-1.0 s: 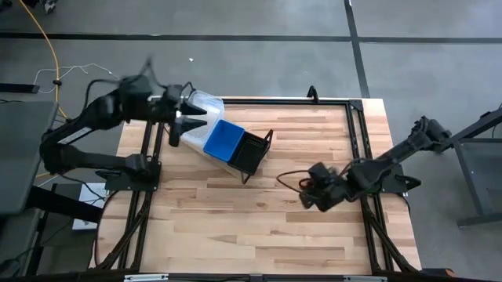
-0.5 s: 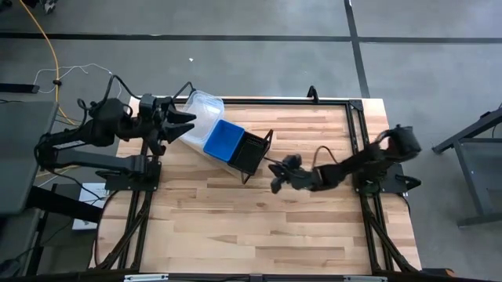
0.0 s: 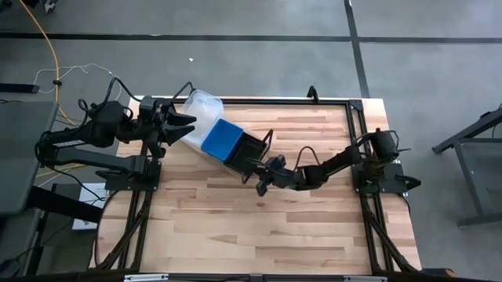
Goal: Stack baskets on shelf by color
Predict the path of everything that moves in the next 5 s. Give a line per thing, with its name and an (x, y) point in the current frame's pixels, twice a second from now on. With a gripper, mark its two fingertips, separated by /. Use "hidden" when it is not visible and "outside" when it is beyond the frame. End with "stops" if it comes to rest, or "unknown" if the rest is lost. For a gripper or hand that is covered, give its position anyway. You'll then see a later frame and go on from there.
robot's left gripper: (196, 118)/(194, 126) (196, 118)/(194, 126) (192, 128)/(190, 136) (190, 151)/(190, 152) (194, 160)/(194, 160) stops
robot's right gripper: (253, 169)/(253, 169) (249, 163)/(249, 163) (261, 181)/(261, 181) (271, 169)/(271, 169) (285, 158)/(285, 158) (313, 158)/(313, 158) (321, 159)/(321, 159) (315, 163)/(315, 163) stops

